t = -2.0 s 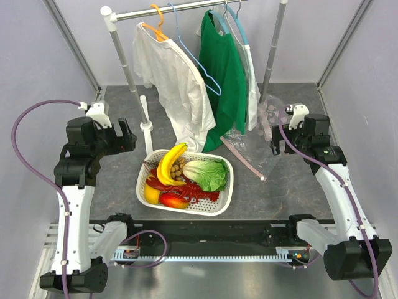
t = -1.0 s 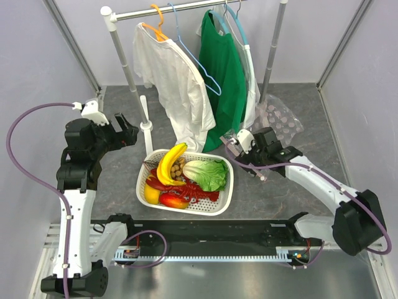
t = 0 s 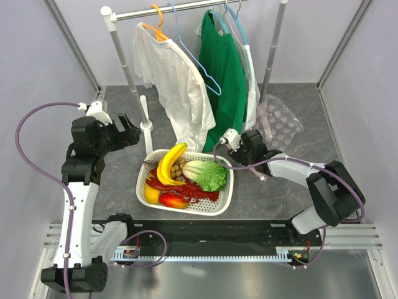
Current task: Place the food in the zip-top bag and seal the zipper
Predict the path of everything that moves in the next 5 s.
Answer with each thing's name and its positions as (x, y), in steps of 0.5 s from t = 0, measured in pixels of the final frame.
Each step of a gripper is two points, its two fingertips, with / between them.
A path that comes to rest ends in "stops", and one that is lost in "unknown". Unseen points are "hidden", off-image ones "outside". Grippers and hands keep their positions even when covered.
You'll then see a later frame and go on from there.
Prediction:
clear dotted zip-top bag: (262, 136) (267, 136) (272, 144) (265, 155) (249, 156) (246, 157) (245, 155) (243, 155) (247, 163) (258, 169) (258, 169)
robot's left gripper: (119, 135)/(139, 130) (120, 135)/(140, 130) (136, 136)/(153, 134) (154, 141)/(167, 142) (198, 159)/(211, 163) (215, 156)/(224, 157) (224, 154)/(224, 154) (221, 154)/(221, 154) (212, 160)/(213, 160) (182, 147)/(193, 152) (137, 164)/(146, 156)
robot's right gripper: (240, 158)/(247, 149) (247, 154)/(247, 154) (257, 159)/(257, 159) (248, 153)/(248, 153) (231, 152)/(231, 152) (229, 151)/(229, 151) (235, 152)/(240, 151) (240, 150)/(240, 150) (256, 160)/(256, 160) stops

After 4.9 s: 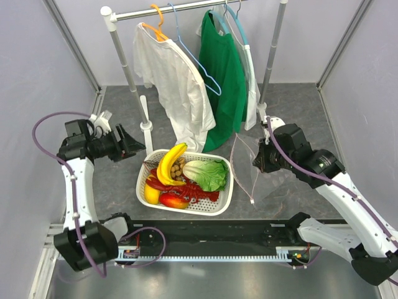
clear dotted zip-top bag: (258, 169) (258, 168) (258, 167) (258, 166) (259, 166) (259, 165) (260, 165) (261, 163) stops
red toy lobster: (182, 188) (182, 188) (182, 188) (182, 188) (179, 187) (171, 183) (161, 179) (155, 174) (157, 173) (166, 171) (182, 190)
yellow banana bunch: (169, 165) (169, 165) (169, 165) (170, 165) (170, 163) (168, 160) (166, 155) (167, 148) (159, 137) stops
brown longan bunch: (172, 168) (172, 168) (172, 168) (173, 168) (173, 167) (171, 165) (167, 165) (161, 166) (159, 167) (168, 164) (181, 186)
green lettuce head: (206, 174) (206, 174) (206, 174) (206, 174) (205, 174) (203, 173) (199, 174) (195, 177) (194, 181) stops
robot's left gripper: (136, 153)/(145, 147) (136, 178)/(146, 170) (143, 190)/(151, 180) (147, 180)/(154, 173) (151, 178)/(152, 177) (142, 168)/(142, 168) (134, 163)/(134, 163) (131, 157)/(131, 157) (133, 155)/(133, 155) (138, 151)/(138, 151) (157, 170)/(157, 170)

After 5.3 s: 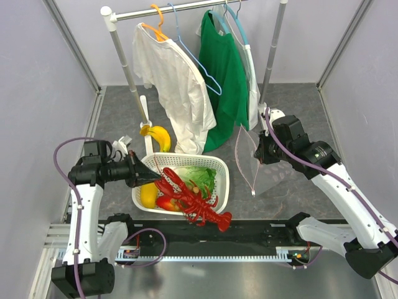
clear dotted zip-top bag: (262, 162) (262, 162) (262, 162) (262, 161) (263, 159) (264, 159) (268, 160) (273, 163) (271, 166) (266, 174) (263, 175)
red toy lobster: (192, 201) (199, 197) (200, 166) (202, 148) (214, 146) (230, 144) (239, 139) (249, 141) (260, 153) (259, 175) (258, 185)
robot's left gripper: (160, 177)/(160, 177) (168, 180)/(168, 180) (162, 145)/(162, 145) (166, 128)/(166, 128) (181, 124)/(181, 124) (209, 125)/(209, 125) (222, 110)/(222, 110) (233, 111)/(233, 111) (246, 125)/(246, 125) (249, 143)/(249, 143) (250, 152)/(250, 152)
robot's right gripper: (256, 155)/(256, 155) (256, 155)/(256, 155) (255, 155)/(255, 155) (253, 155)/(253, 155) (256, 151)/(256, 151) (260, 152)/(260, 152) (260, 149)/(260, 149) (261, 145)/(261, 145) (266, 145)/(266, 145) (259, 147)/(259, 147) (257, 142)/(257, 142)

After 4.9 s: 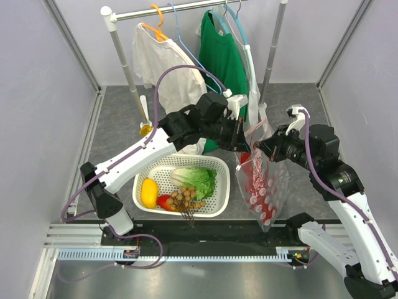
clear dotted zip-top bag: (263, 175) (258, 172) (251, 165) (250, 164) (250, 164) (249, 164) (248, 164) stops
red toy lobster: (258, 185) (257, 182) (254, 173) (251, 171) (251, 172) (250, 172) (249, 173) stops
yellow banana bunch: (159, 136) (159, 136) (159, 136) (159, 136) (159, 136) (159, 136) (159, 136) (159, 136) (159, 136) (159, 131) (167, 122)
robot's left gripper: (250, 151)/(250, 151) (251, 158)/(251, 158) (241, 149)/(252, 155) (200, 124)/(214, 132) (147, 118)/(163, 127) (129, 120)/(142, 124) (136, 124)/(147, 128) (141, 126)/(147, 130) (144, 128)/(145, 129) (141, 126)/(141, 126) (138, 114)/(138, 114)

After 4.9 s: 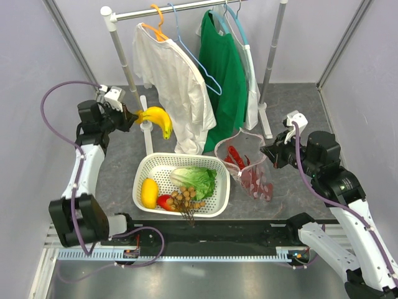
clear dotted zip-top bag: (246, 165) (245, 166) (243, 171) (242, 174) (242, 175) (245, 178) (247, 178) (249, 176) (252, 176) (255, 175) (255, 177)
red toy lobster: (248, 174) (247, 174) (245, 178) (244, 180) (244, 182) (248, 183) (251, 182) (252, 180) (254, 181) (256, 182) (258, 186)
yellow banana bunch: (158, 120) (196, 128) (218, 131) (225, 144) (223, 182) (223, 176) (219, 149) (215, 134) (219, 136) (229, 147) (240, 168)
robot's left gripper: (137, 116)/(137, 116) (170, 115)/(170, 115) (204, 118)/(204, 118) (206, 118)/(206, 118) (206, 157)/(206, 157) (211, 155)/(211, 155) (193, 125)/(193, 125) (192, 123)/(192, 123) (209, 131)/(209, 131) (220, 138)/(220, 138) (229, 163)/(229, 163)
robot's right gripper: (262, 147)/(262, 147) (260, 149)/(260, 149) (253, 153)/(253, 153) (249, 153)/(249, 153) (248, 158)/(248, 158) (247, 166)/(247, 166) (242, 160)/(242, 160) (235, 154)/(235, 154) (238, 152)/(238, 152) (244, 148)/(244, 148) (243, 149)/(243, 149)

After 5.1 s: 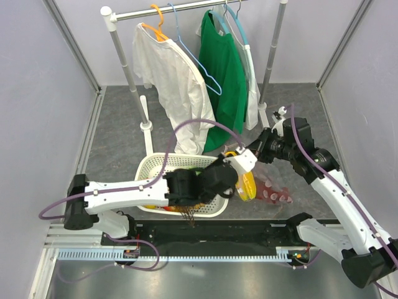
clear dotted zip-top bag: (255, 178) (249, 181) (244, 180) (240, 180) (239, 183) (242, 181) stops
red toy lobster: (258, 188) (254, 190) (249, 189) (243, 189) (235, 195) (240, 189) stops
yellow banana bunch: (243, 176) (241, 178) (238, 176) (238, 177) (243, 178) (252, 183) (252, 183) stops
brown longan bunch: (186, 202) (186, 202) (186, 202) (186, 202) (186, 202) (186, 202) (186, 202) (186, 202) (186, 197) (209, 170) (234, 150)
robot's left gripper: (227, 162)/(227, 162) (220, 155)/(234, 176) (205, 167)/(205, 191) (214, 183)/(213, 186) (235, 174)/(235, 174) (217, 169)/(215, 188) (190, 195)/(185, 212) (193, 211)/(183, 223) (193, 211)/(193, 211) (215, 166)/(215, 166) (242, 152)/(242, 152)
robot's right gripper: (241, 152)/(241, 152) (239, 157)/(239, 157) (239, 159)/(239, 159) (241, 161)/(241, 161) (248, 153)/(248, 153) (254, 157)/(254, 157) (255, 159)/(255, 159) (254, 160)/(254, 160) (253, 162)/(253, 162) (252, 164)/(252, 164) (251, 166)/(251, 166)

